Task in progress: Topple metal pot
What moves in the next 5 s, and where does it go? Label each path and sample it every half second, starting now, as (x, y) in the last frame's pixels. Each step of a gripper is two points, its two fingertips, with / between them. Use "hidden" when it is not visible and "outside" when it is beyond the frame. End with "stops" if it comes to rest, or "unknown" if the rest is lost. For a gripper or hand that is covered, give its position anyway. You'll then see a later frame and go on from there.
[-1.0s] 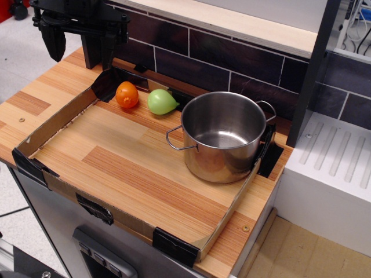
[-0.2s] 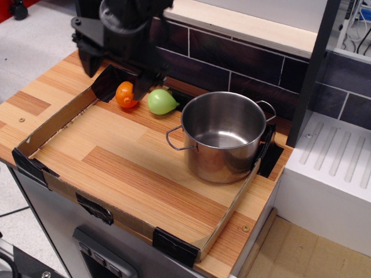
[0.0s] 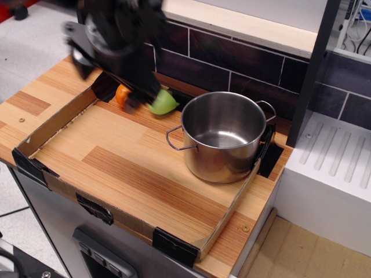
metal pot: (221, 137) (221, 137) (221, 137) hidden hidden (225, 129) (228, 136) (215, 145) (200, 147) (198, 136) (201, 131)
black robot gripper: (83, 79)/(131, 110) (114, 114)/(160, 150) (159, 142)/(198, 174) (179, 143)/(212, 170) (190, 139)/(212, 156) (182, 139)/(193, 149) (169, 156)/(179, 165) (146, 171)/(156, 180) (125, 182)/(134, 192) (112, 159)/(136, 186) (95, 122)/(128, 155)

